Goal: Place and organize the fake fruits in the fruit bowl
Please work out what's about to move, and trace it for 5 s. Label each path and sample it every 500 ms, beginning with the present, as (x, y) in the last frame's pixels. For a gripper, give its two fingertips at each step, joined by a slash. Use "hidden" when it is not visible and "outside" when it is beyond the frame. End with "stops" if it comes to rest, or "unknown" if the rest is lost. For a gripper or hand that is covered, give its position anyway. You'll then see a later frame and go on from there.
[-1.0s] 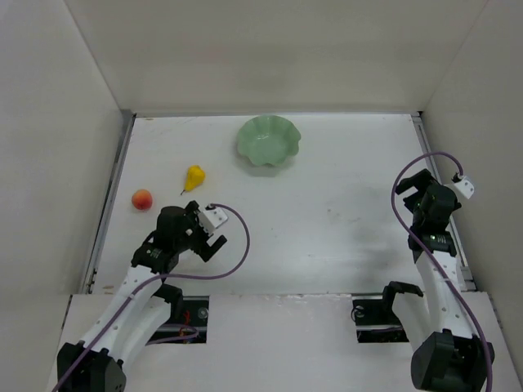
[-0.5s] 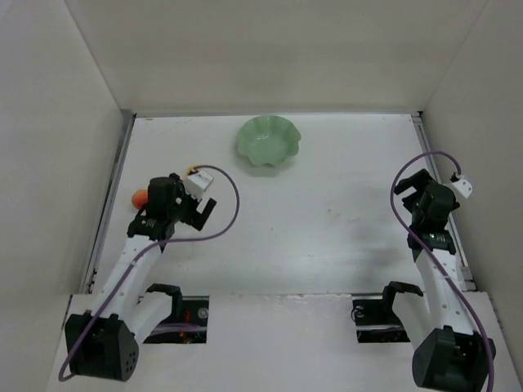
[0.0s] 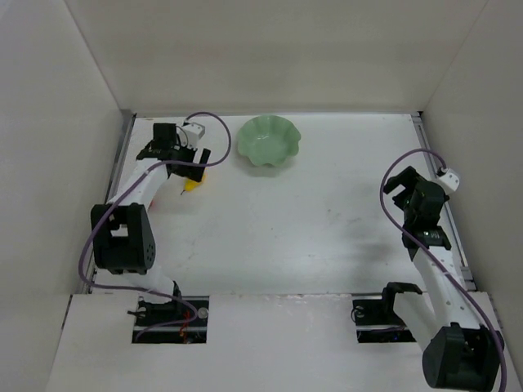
yellow pear: (194, 178) (194, 178) hidden hidden (266, 138) (267, 140) (267, 140) (267, 140) (267, 140) (267, 140) hidden
orange-red peach: (142, 199) (142, 199) (142, 199) (142, 199) hidden (142, 199) (143, 199) (149, 195) (170, 164) hidden hidden
robot's left gripper: (177, 164)/(202, 174) (191, 179)/(201, 182) (218, 124)/(230, 131) (265, 128)/(275, 136) (239, 115)/(262, 132) (137, 191)/(166, 197) (132, 201)/(160, 205) (141, 196)/(157, 198) (173, 151)/(189, 158) (275, 135)/(285, 147) (267, 129)/(283, 149)
robot's right gripper: (391, 178)/(414, 195) (394, 177)/(417, 194) (391, 174)/(414, 190) (391, 172)/(414, 189) (388, 172)/(411, 188) (366, 178)/(390, 191) (359, 169)/(385, 179) (359, 167)/(385, 178) (362, 167)/(387, 178) (370, 162)/(395, 175) (374, 163)/(400, 176)

